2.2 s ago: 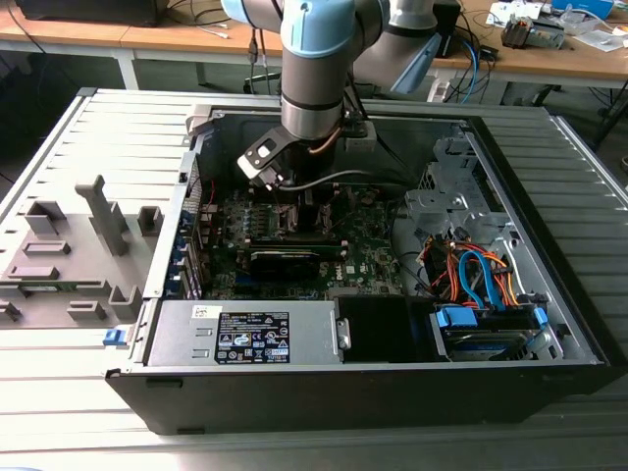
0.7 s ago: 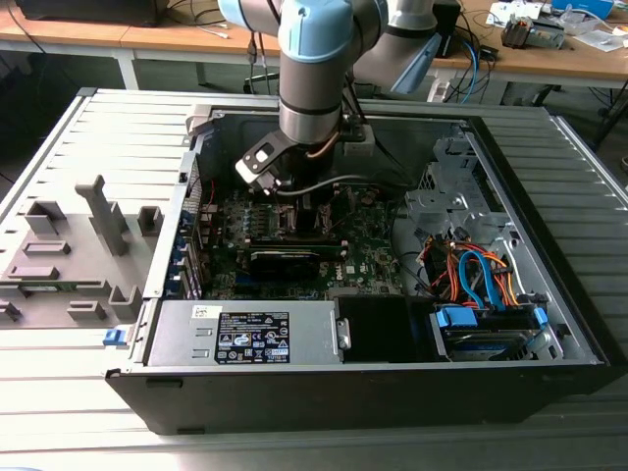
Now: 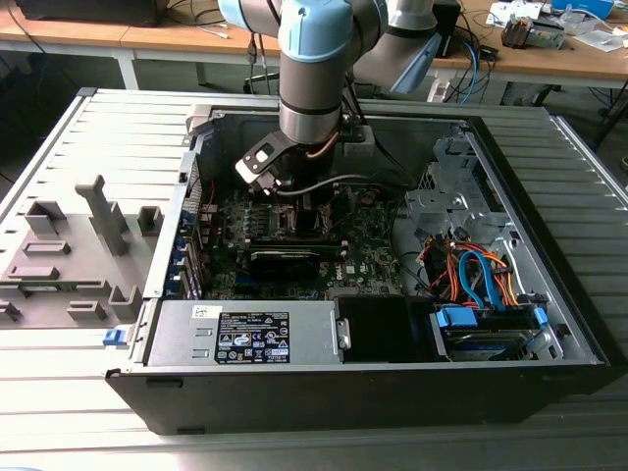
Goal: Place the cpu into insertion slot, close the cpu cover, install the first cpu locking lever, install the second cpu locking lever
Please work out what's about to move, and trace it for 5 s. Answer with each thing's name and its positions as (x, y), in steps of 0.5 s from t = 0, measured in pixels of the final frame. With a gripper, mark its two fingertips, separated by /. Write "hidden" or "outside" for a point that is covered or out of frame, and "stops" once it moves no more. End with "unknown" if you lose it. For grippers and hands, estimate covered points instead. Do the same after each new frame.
gripper: (303, 236)/(301, 216) (303, 238)/(301, 215) (303, 236)/(301, 213) (303, 234)/(301, 211) (303, 228)/(302, 205) (303, 227)/(302, 204) (304, 227)/(302, 204) (307, 228)/(305, 205) (309, 229)/(307, 205) stops

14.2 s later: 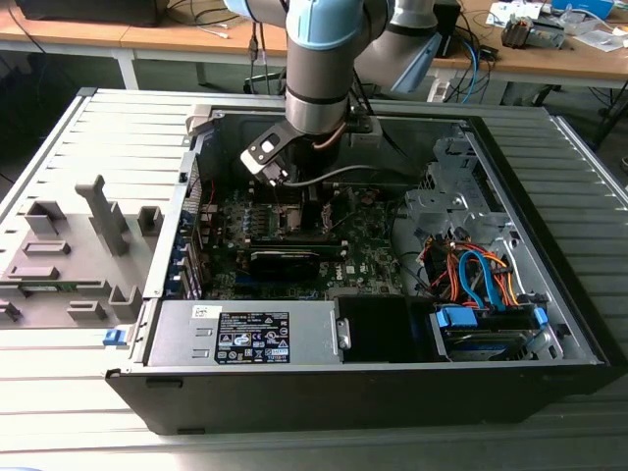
gripper: (307, 228)/(305, 205) (307, 225)/(306, 202) (307, 221)/(306, 209) (306, 215)/(306, 214) stops

